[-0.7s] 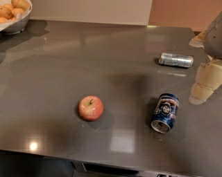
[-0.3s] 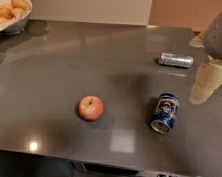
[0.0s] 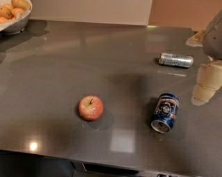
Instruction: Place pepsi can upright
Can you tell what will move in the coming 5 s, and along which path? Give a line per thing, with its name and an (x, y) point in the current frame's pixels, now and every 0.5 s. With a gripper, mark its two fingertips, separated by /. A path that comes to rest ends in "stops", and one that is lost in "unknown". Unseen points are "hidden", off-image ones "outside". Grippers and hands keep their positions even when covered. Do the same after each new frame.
blue Pepsi can: (165, 113) (165, 113) (165, 113) (165, 113) (165, 113) (165, 113) (165, 113) (165, 113) (165, 110) (165, 104) (165, 95)
robot gripper: (187, 43)/(195, 103) (170, 55)/(200, 114) (159, 68)/(204, 122) (150, 81)/(207, 128) (147, 91)/(208, 134) (144, 98)/(206, 136) (139, 102)/(201, 134) (146, 111)/(182, 130) (148, 110)/(175, 125) (149, 101)/(173, 119) (152, 87)/(169, 110)

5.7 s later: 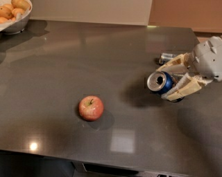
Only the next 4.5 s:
blue Pepsi can: (165, 86) (169, 87) (172, 87) (174, 88) (176, 90) (175, 91) (173, 92) (172, 94) stops
robot gripper: (157, 71)/(163, 97) (163, 71)/(166, 96) (168, 71)/(168, 95) (173, 72)/(170, 94) (176, 74)/(171, 94) (175, 75)/(170, 95) (174, 77)/(170, 97) (174, 79)/(169, 98) stops

